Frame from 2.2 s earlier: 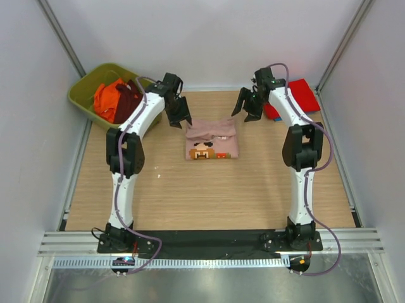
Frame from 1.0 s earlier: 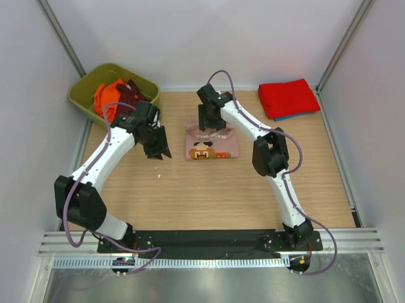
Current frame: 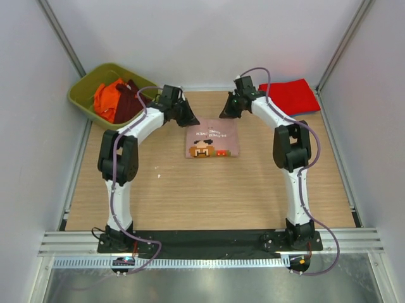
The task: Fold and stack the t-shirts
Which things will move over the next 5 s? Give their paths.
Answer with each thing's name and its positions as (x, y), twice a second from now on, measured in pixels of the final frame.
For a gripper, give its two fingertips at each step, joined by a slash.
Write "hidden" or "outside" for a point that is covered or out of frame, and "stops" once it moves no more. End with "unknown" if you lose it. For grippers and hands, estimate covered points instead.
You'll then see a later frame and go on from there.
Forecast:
pink printed t-shirt: (212, 138) (213, 136) (213, 134) (214, 133) (214, 133) (213, 134) (213, 134) (212, 134) (210, 135) (211, 134) (225, 127)
robot's left gripper: (199, 123)/(199, 123) (200, 123)/(200, 123) (196, 114)/(196, 114) (195, 115)/(195, 115) (190, 122)/(191, 122) (186, 124)/(187, 124) (182, 117)/(183, 117) (181, 125)/(183, 125) (181, 125)/(183, 125) (180, 131)/(182, 131) (178, 138)/(180, 137)
robot's right gripper: (220, 117)/(220, 117) (229, 120)/(229, 120) (232, 113)/(233, 114) (237, 110)/(239, 112) (235, 121)/(238, 123) (236, 120)/(249, 124) (228, 120)/(240, 125) (226, 121)/(233, 126) (224, 124)/(226, 125) (224, 122)/(224, 122) (233, 108)/(234, 108)

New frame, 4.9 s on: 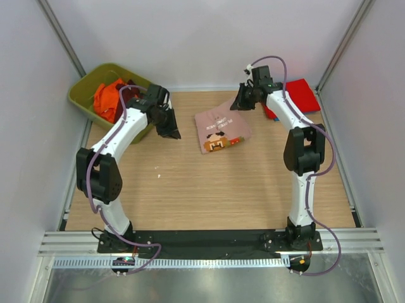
pink printed t-shirt: (223, 127) (240, 124) (270, 102) (276, 97) (281, 95) (284, 94) (284, 94) (284, 93) (286, 91) (288, 93) (289, 93)
robot's left gripper: (178, 138)/(180, 137) (179, 137)/(180, 137) (180, 138)/(182, 138) (183, 141)/(184, 140) (184, 141)/(185, 141) (187, 142)/(188, 141) (188, 142)/(190, 142) (191, 142)/(193, 142) (193, 146)/(194, 146) (195, 148)/(196, 148) (197, 144)/(198, 143)
robot's right gripper: (232, 109)/(232, 109) (250, 103)/(250, 103) (277, 80)/(277, 80) (280, 76)/(280, 76) (285, 75)/(285, 75) (295, 71)/(295, 71) (293, 73)/(293, 73) (302, 74)/(302, 74) (303, 72)/(303, 72) (303, 73)/(316, 73) (305, 56)/(325, 58)

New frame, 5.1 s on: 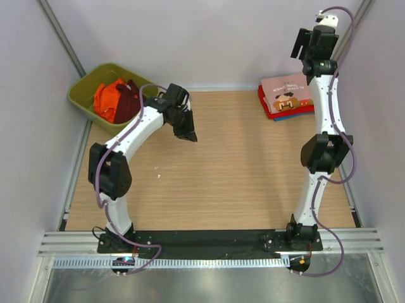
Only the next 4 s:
robot's left gripper: (196, 140)/(197, 140) (195, 145)/(196, 145) (196, 145)/(197, 145) (196, 145)/(197, 144) (198, 146)/(199, 145) (196, 146)/(197, 146) (186, 158)/(188, 158) (178, 187)/(179, 187) (175, 196)/(180, 192)
robot's right gripper: (300, 50)/(320, 54) (303, 87)/(303, 87) (292, 94)/(292, 94) (296, 96)/(296, 96) (299, 97)/(299, 97) (297, 94)/(297, 94) (260, 96)/(260, 96) (250, 176)/(251, 176) (244, 184)/(253, 195)

